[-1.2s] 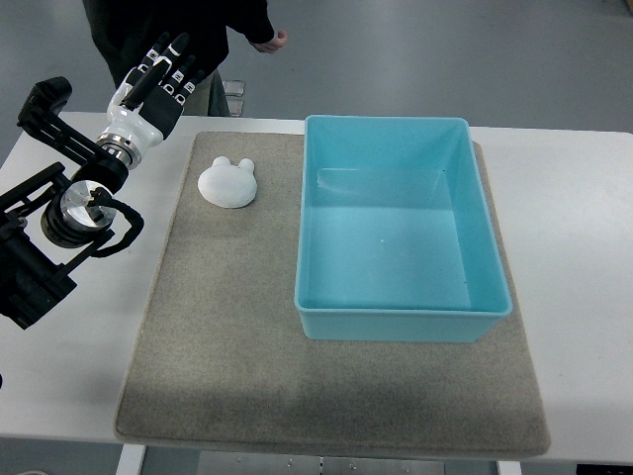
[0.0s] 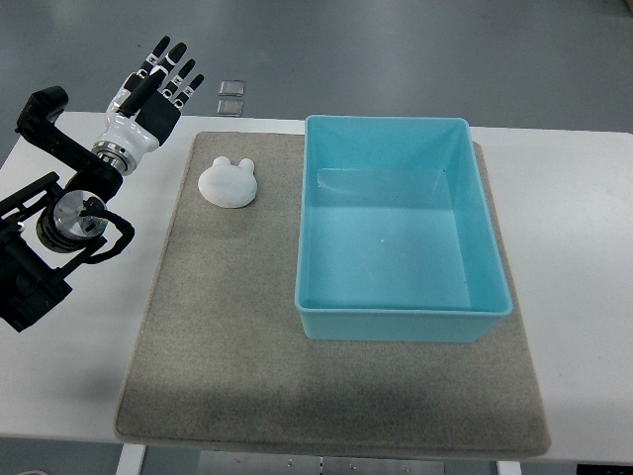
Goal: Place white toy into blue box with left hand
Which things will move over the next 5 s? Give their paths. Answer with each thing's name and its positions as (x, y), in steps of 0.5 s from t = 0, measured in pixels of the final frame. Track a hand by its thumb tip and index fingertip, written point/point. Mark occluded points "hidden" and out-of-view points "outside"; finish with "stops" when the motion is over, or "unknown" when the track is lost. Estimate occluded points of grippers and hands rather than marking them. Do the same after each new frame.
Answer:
white plush toy: (228, 184) (228, 184) (228, 184) (228, 184) (228, 184) (228, 184) (228, 184) (226, 179) (241, 147) (296, 138) (353, 198)
left robot hand: (161, 72)/(183, 45) (162, 71)/(186, 42) (174, 79)/(189, 46) (228, 115)/(211, 63) (219, 174)/(229, 106) (215, 215)/(243, 140) (224, 215)/(250, 152) (227, 203)/(244, 158) (243, 168)/(253, 130) (295, 161)/(311, 119) (341, 218)/(378, 169)

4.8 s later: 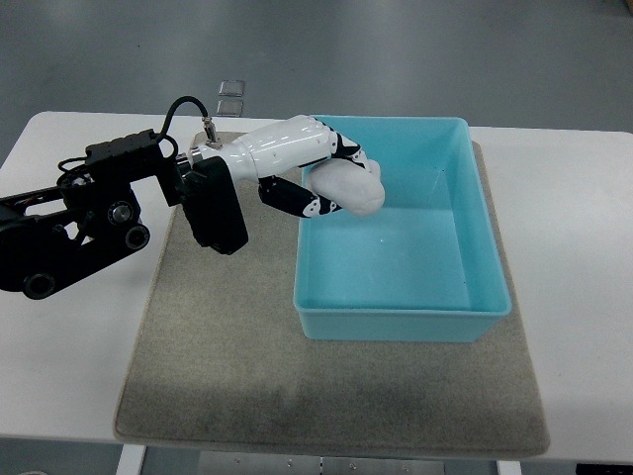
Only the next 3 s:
white plush toy: (346, 184) (363, 216) (366, 234) (359, 241) (355, 245) stops
left robot hand: (339, 207)/(367, 167) (343, 234)/(393, 172) (293, 197)/(342, 138) (205, 114)/(238, 76) (147, 81)/(168, 55) (131, 87)/(151, 60) (117, 75)/(136, 45)

